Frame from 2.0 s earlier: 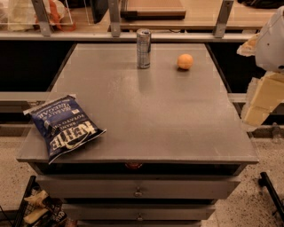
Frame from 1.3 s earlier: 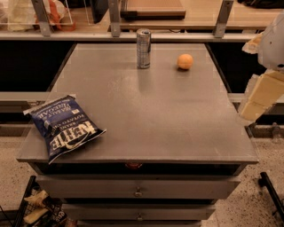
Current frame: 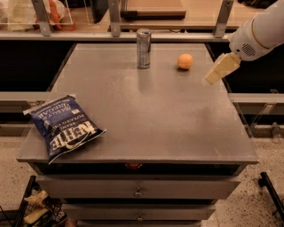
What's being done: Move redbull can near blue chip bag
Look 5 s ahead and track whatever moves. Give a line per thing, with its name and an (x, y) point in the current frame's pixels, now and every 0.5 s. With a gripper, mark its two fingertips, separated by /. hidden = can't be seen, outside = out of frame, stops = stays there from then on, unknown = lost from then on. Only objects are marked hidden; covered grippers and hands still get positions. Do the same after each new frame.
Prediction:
silver Red Bull can: (144, 49) (144, 49) (144, 49) (144, 49) (144, 49) (144, 49) (144, 49) (143, 49) (141, 49) (142, 46) (142, 41)
robot gripper with yellow fingers: (206, 82)/(228, 38) (191, 74)/(216, 32) (174, 65)/(197, 27) (158, 60)/(180, 25) (145, 61)/(167, 26) (137, 59)/(160, 28) (131, 58)/(154, 29) (130, 54)/(148, 33) (133, 48)/(139, 39) (134, 45)/(141, 36) (134, 41)/(140, 31)

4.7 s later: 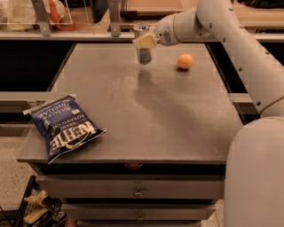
silver Red Bull can: (143, 44) (142, 39) (140, 40) (137, 49) (130, 65) (124, 76) (118, 88) (115, 95) (112, 100) (108, 103) (107, 104)
robot gripper with yellow fingers: (134, 43)/(141, 34) (133, 40)/(140, 29) (132, 41)/(138, 30) (129, 50)/(135, 37) (123, 67)/(129, 53) (117, 79)/(122, 64) (111, 90)/(115, 75) (108, 98)/(112, 82) (104, 103)/(108, 87) (101, 107)/(105, 90) (100, 108)/(104, 91)

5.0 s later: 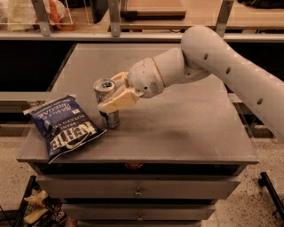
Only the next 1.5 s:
robot gripper with yellow fingers: (100, 108)/(104, 91) (101, 111)/(104, 86) (110, 115)/(107, 81) (124, 121)/(111, 76)

